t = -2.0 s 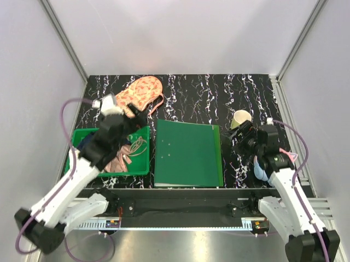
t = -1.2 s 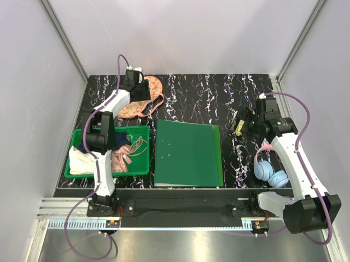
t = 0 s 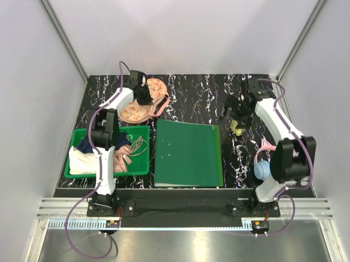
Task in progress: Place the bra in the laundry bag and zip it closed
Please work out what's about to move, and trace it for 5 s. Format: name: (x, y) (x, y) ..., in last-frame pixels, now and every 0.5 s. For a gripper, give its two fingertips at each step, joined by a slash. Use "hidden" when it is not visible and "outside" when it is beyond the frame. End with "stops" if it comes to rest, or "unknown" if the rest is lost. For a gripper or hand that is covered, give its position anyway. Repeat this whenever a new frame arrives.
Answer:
pink mesh laundry bag: (143, 101) (161, 103) (152, 103) (142, 103) (147, 102) stops
robot's left gripper: (152, 103)/(152, 103) (149, 84)/(149, 84) (107, 105)/(116, 96) (100, 114)/(112, 106) (102, 146)/(114, 136) (106, 149)/(118, 140) (111, 149)/(125, 142) (111, 153)/(125, 148) (100, 169)/(111, 160) (103, 175)/(114, 164) (106, 167)/(106, 167)
robot's right gripper: (219, 120)/(236, 128) (197, 95)/(210, 103) (177, 95)/(189, 101) (161, 105)/(169, 108) (171, 103)/(178, 107) (170, 96)/(184, 100) (174, 104)/(188, 107) (177, 113)/(192, 116) (177, 121)/(192, 124) (177, 126)/(191, 129) (176, 125)/(191, 128)

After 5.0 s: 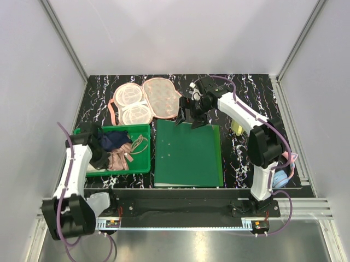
green plastic bin: (109, 150) (109, 150) (109, 150) (109, 150) (109, 150) (109, 150) (110, 149) (115, 149) (124, 153) (112, 153) (112, 153)
green folder: (188, 154) (188, 154) (188, 154) (188, 154) (188, 154) (188, 154) (188, 154) (192, 155) (200, 157) stops
navy garment: (106, 141) (106, 141) (106, 141) (106, 141) (106, 141) (106, 141) (107, 139) (112, 137) (117, 138) (106, 142) (106, 142)
cream white garment: (88, 161) (88, 161) (88, 161) (88, 161) (88, 161) (88, 161) (88, 159) (92, 154) (99, 151) (89, 160) (89, 160)
robot's left gripper: (106, 167)/(106, 167) (101, 162)/(113, 150) (106, 170)/(117, 161) (89, 156)/(99, 141) (92, 156)/(96, 141) (95, 159)/(100, 145) (104, 175)/(115, 163) (100, 157)/(101, 157) (99, 167)/(99, 166) (105, 181)/(106, 171) (99, 169)/(103, 161)
robot's right gripper: (176, 125)/(191, 128) (177, 125)/(192, 129) (178, 126)/(193, 129) (178, 128)/(192, 131) (178, 126)/(192, 129) (178, 126)/(192, 129) (177, 127)/(191, 130) (178, 127)/(191, 131) (178, 128)/(191, 131) (178, 128)/(191, 132) (179, 133)/(193, 136)

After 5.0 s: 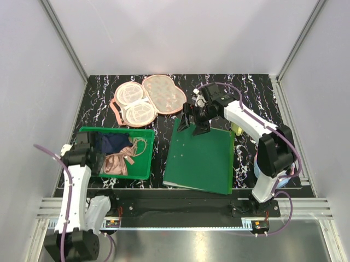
pink satin bra: (119, 160) (119, 160) (114, 157) (113, 149) (124, 123) (139, 93) (151, 87) (147, 110) stops
robot's left gripper: (99, 170)/(102, 161) (99, 170)/(108, 160) (100, 158)/(100, 158) (98, 138)/(98, 138) (107, 111)/(107, 111) (122, 75)/(122, 75) (135, 91)/(136, 90) (127, 100)/(134, 97) (149, 96)/(161, 99) (145, 94)/(159, 97) (137, 94)/(149, 91)
robot's right gripper: (178, 131)/(192, 135) (179, 135)/(193, 138) (179, 135)/(193, 138) (179, 135)/(193, 138) (178, 130)/(193, 134) (174, 109)/(189, 114) (171, 99)/(186, 107) (165, 104)/(179, 111) (167, 101)/(179, 108) (177, 108)/(189, 116) (175, 105)/(187, 114)

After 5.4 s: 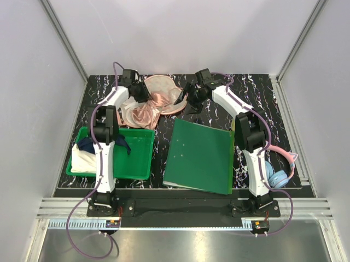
pink satin bra: (150, 109) (147, 104) (145, 101) (146, 99) (148, 97) (151, 97) (156, 99) (163, 99) (172, 96) (171, 102) (166, 111)
robot's left gripper: (149, 100)/(152, 99) (148, 90)/(148, 90) (145, 81)/(145, 81) (149, 84)/(149, 84) (152, 83)/(152, 83) (156, 85)/(156, 85) (163, 90)/(163, 90) (161, 92)/(162, 91) (146, 95)/(151, 89) (125, 106)/(132, 98) (135, 102)/(147, 94)
robot's right gripper: (175, 105)/(187, 113) (171, 100)/(183, 108) (159, 99)/(171, 106) (157, 91)/(167, 102) (157, 86)/(163, 99) (159, 85)/(162, 99) (161, 80)/(162, 95) (165, 80)/(166, 83) (170, 72)/(170, 73) (146, 108)/(156, 106) (158, 96)/(173, 98)

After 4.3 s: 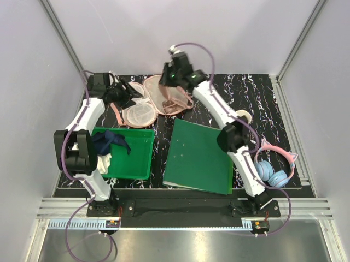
pink satin bra: (173, 98) (168, 108) (162, 117) (161, 118) (160, 119) (160, 118) (155, 106) (149, 96) (148, 102) (148, 102) (148, 105)
robot's left gripper: (136, 102)/(142, 95) (127, 100)/(134, 93) (147, 104)/(160, 99) (156, 113)/(168, 112) (151, 113)/(163, 112) (155, 113)/(155, 113) (144, 87)/(144, 87) (136, 92)/(136, 92) (132, 97)/(132, 97) (132, 97)/(132, 97) (137, 104)/(137, 104)
robot's right gripper: (159, 84)/(163, 84) (145, 108)/(160, 106) (175, 95)/(190, 99) (180, 105)/(193, 109) (183, 114)/(193, 116) (186, 113)/(187, 113) (185, 100)/(185, 100) (186, 92)/(186, 92) (180, 92)/(182, 93) (165, 86)/(175, 91) (147, 101)/(160, 106)

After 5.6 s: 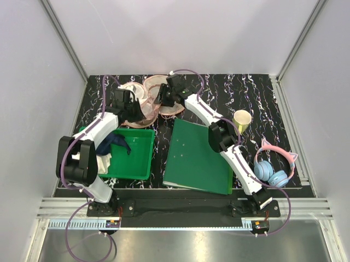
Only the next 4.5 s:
pink satin bra: (148, 109) (157, 111) (161, 103) (161, 94) (162, 94) (147, 90) (137, 96) (133, 105) (129, 106) (122, 93)
robot's left gripper: (145, 118)/(145, 118) (150, 123)/(160, 119) (135, 106)/(143, 98) (142, 93)/(145, 83) (154, 89)/(152, 76) (148, 78)/(149, 78) (137, 77)/(137, 77) (129, 83)/(129, 83) (122, 79)/(122, 79) (123, 67)/(123, 67)
robot's right gripper: (155, 103)/(162, 105) (157, 99)/(158, 100) (154, 90)/(155, 90) (154, 79)/(154, 79) (155, 78)/(155, 78) (156, 82)/(160, 88) (157, 92)/(172, 92) (180, 88)/(200, 86) (180, 91)/(199, 86) (177, 124)/(193, 119)

